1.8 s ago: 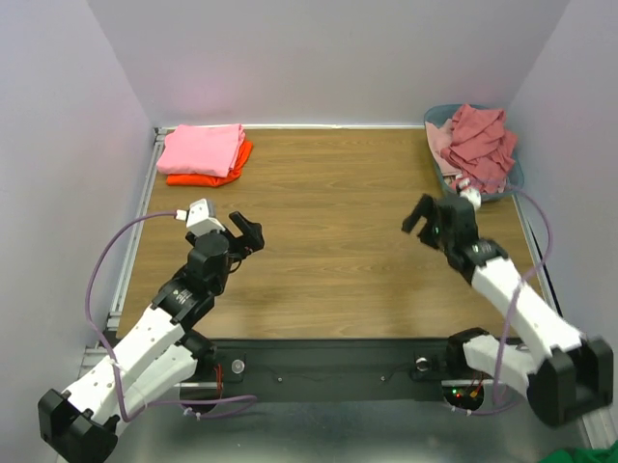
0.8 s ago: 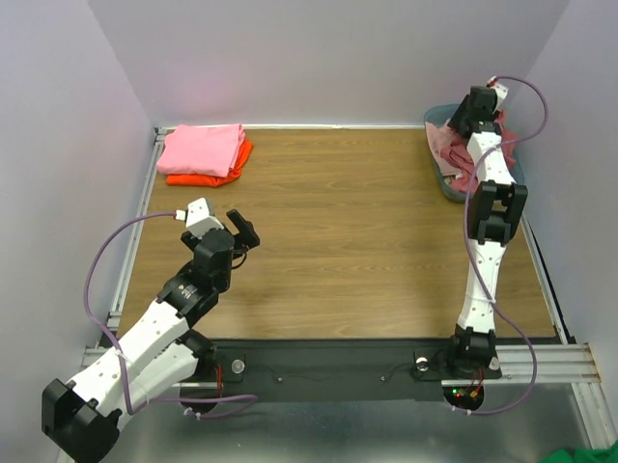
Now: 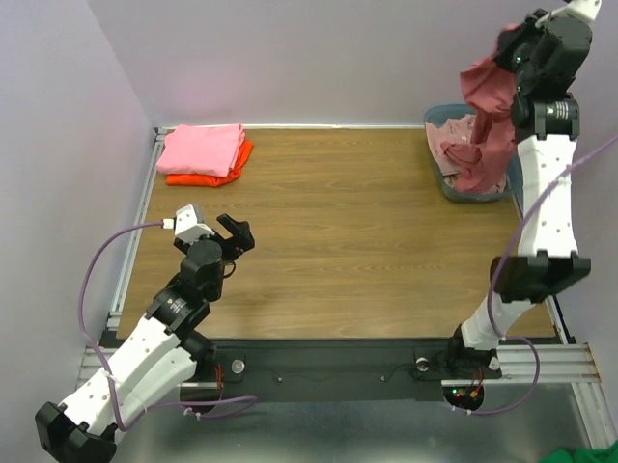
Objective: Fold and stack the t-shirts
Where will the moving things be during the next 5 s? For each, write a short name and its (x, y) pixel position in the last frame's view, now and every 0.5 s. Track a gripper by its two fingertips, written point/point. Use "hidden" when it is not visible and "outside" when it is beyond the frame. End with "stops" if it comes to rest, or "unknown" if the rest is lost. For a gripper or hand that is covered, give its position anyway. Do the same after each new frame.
dusty red t-shirt: (485, 120) (374, 143) (345, 183) (362, 215) (363, 221) (359, 216) (342, 209) (316, 240) (331, 242) (339, 233) (340, 234)
robot's left gripper: (216, 236)/(246, 222) (211, 239)/(239, 224) (207, 240)/(234, 223) (242, 243)/(271, 232) (272, 184)/(300, 176) (287, 174)/(287, 174) (213, 150)/(213, 150) (154, 162)/(154, 162) (221, 168)/(245, 154) (236, 198)/(263, 185) (255, 242)/(281, 233)
robot's right gripper: (500, 32)/(501, 32) (380, 31)/(380, 31) (419, 114)/(419, 114) (434, 234)/(435, 234) (431, 244)/(432, 244) (431, 241)/(431, 241) (459, 196)/(459, 196) (483, 199)/(484, 199) (420, 209)/(450, 220) (410, 225)/(442, 236) (394, 253)/(423, 263)

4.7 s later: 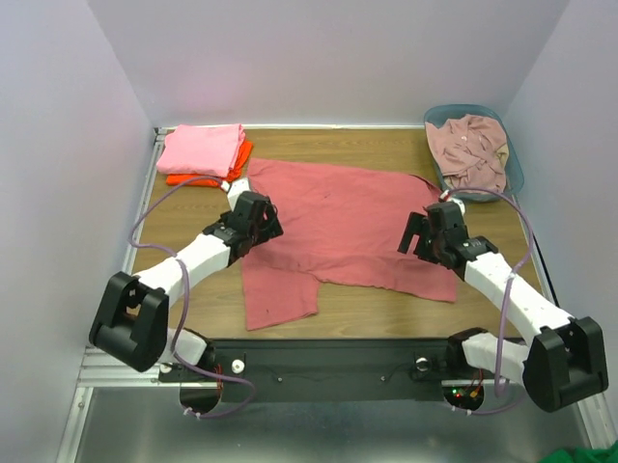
dusty red t-shirt: (340, 234) (338, 226) (334, 214) (333, 212) (333, 212) (333, 212) (333, 212) (334, 213) (334, 213) (333, 199) (298, 214)
robot's left gripper: (250, 236)/(277, 226) (254, 227)/(278, 217) (244, 220)/(269, 209) (238, 289)/(262, 272) (251, 286)/(252, 286) (250, 277)/(250, 277) (246, 266)/(246, 266) (244, 264)/(244, 264) (242, 261)/(242, 261) (208, 189)/(208, 189) (43, 166)/(43, 166)
robot's right gripper: (402, 245)/(433, 255) (389, 244)/(419, 253) (388, 223)/(417, 232) (404, 233)/(431, 249) (407, 235)/(433, 253) (429, 240)/(454, 261) (440, 253)/(460, 273) (438, 259)/(443, 264) (431, 254)/(431, 254) (483, 174)/(483, 174) (582, 139)/(582, 139)

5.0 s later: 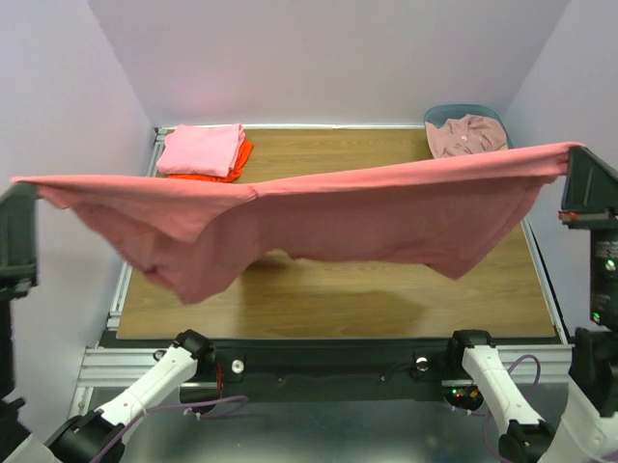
dusty red t-shirt: (297, 214) (335, 265) (335, 276) (331, 279) (331, 282) (333, 290) stops
robot's left gripper: (43, 166)/(43, 166) (104, 115)/(104, 115) (234, 155)/(234, 155) (247, 155)/(247, 155) (235, 197)/(235, 197) (229, 242)/(229, 242) (236, 283)/(241, 276) (219, 275)/(238, 249) (244, 246)/(268, 228) (236, 245)/(259, 227) (236, 241)/(258, 224)
robot's right gripper: (582, 139)/(582, 139) (550, 135)/(550, 135) (442, 190)/(442, 190) (430, 175)/(430, 175) (437, 187)/(437, 187) (445, 203)/(445, 203) (447, 219)/(448, 220) (431, 218)/(458, 234) (322, 273)/(348, 268) (278, 285)/(292, 282) (278, 279)/(287, 277)

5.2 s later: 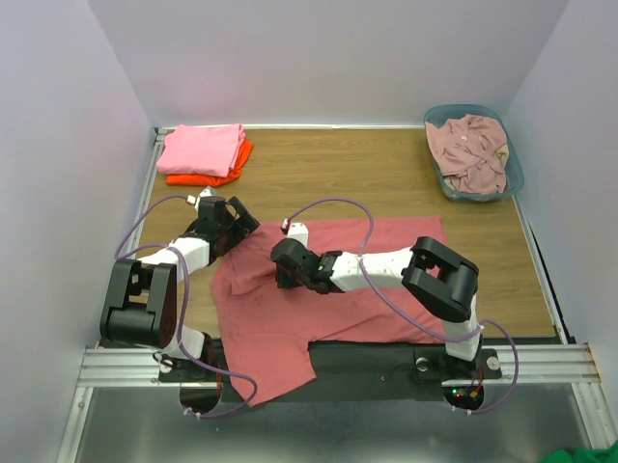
dusty red t-shirt: (332, 292) (331, 292) (329, 292) (327, 293) (326, 293) (326, 287) (327, 265) (328, 242) stops
robot's left gripper: (235, 241)/(257, 223) (235, 241)/(256, 223) (232, 241)/(254, 223) (228, 244)/(250, 225) (214, 238)/(238, 217) (230, 245)/(254, 228) (241, 202)/(264, 187) (239, 188)/(263, 174) (269, 294)/(300, 285) (266, 327)/(290, 320) (277, 322)/(277, 322)
robot's right gripper: (278, 277)/(286, 275) (285, 274)/(285, 274) (281, 282)/(281, 282) (277, 293)/(309, 290) (352, 225)/(382, 236) (389, 219)/(417, 231) (397, 191)/(423, 203) (393, 174)/(421, 184) (403, 218)/(429, 231) (408, 233)/(432, 249) (421, 247)/(445, 268)

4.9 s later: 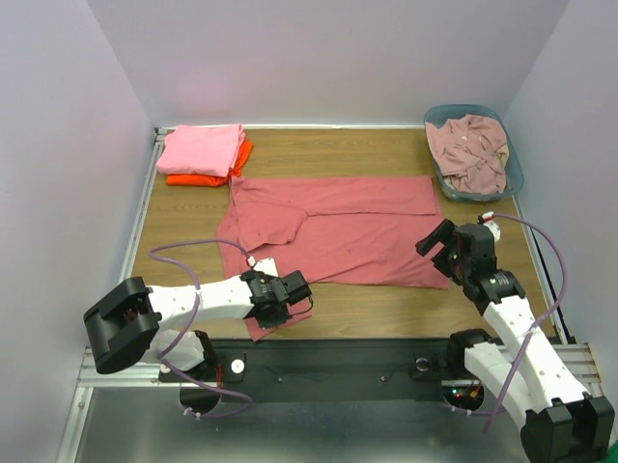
dusty red t-shirt: (328, 242) (328, 241) (328, 239) (328, 233) (330, 223) (332, 216) stops
robot's left gripper: (277, 322)/(277, 322) (275, 319)/(275, 319) (272, 309)/(272, 309) (271, 278)/(271, 278) (264, 243)/(264, 243) (260, 203)/(260, 203) (239, 185)/(269, 181) (261, 208)/(291, 202) (268, 197)/(296, 191) (268, 164)/(295, 157) (263, 222)/(291, 213)
robot's right gripper: (419, 243)/(443, 263) (426, 269)/(447, 294) (434, 278)/(437, 281) (436, 262)/(436, 262) (438, 232)/(438, 232) (433, 212)/(433, 212) (423, 196)/(442, 209) (395, 211)/(422, 224) (388, 220)/(413, 233) stops

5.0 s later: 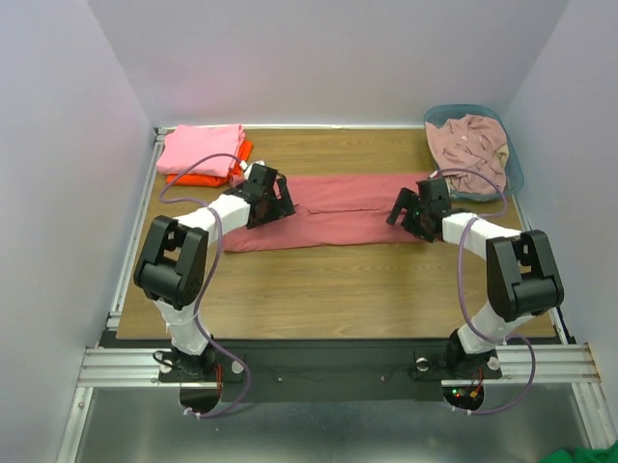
dusty red t-shirt: (333, 212) (351, 223) (358, 257) stops
robot's left gripper: (263, 221)/(291, 212) (292, 176)/(318, 167) (338, 165)/(362, 163) (348, 155)/(372, 155) (291, 176)/(321, 172) (288, 245)/(316, 241) (323, 234)/(349, 234) (322, 239)/(348, 238) stops
robot's right gripper: (389, 221)/(415, 233) (332, 286)/(359, 288) (303, 325)/(328, 312) (336, 280)/(365, 281) (359, 234)/(392, 242) (335, 178)/(365, 179) (343, 171)/(371, 169) (381, 171)/(410, 171) (388, 169)/(418, 173) (358, 180)/(387, 179) (390, 189)/(422, 194)

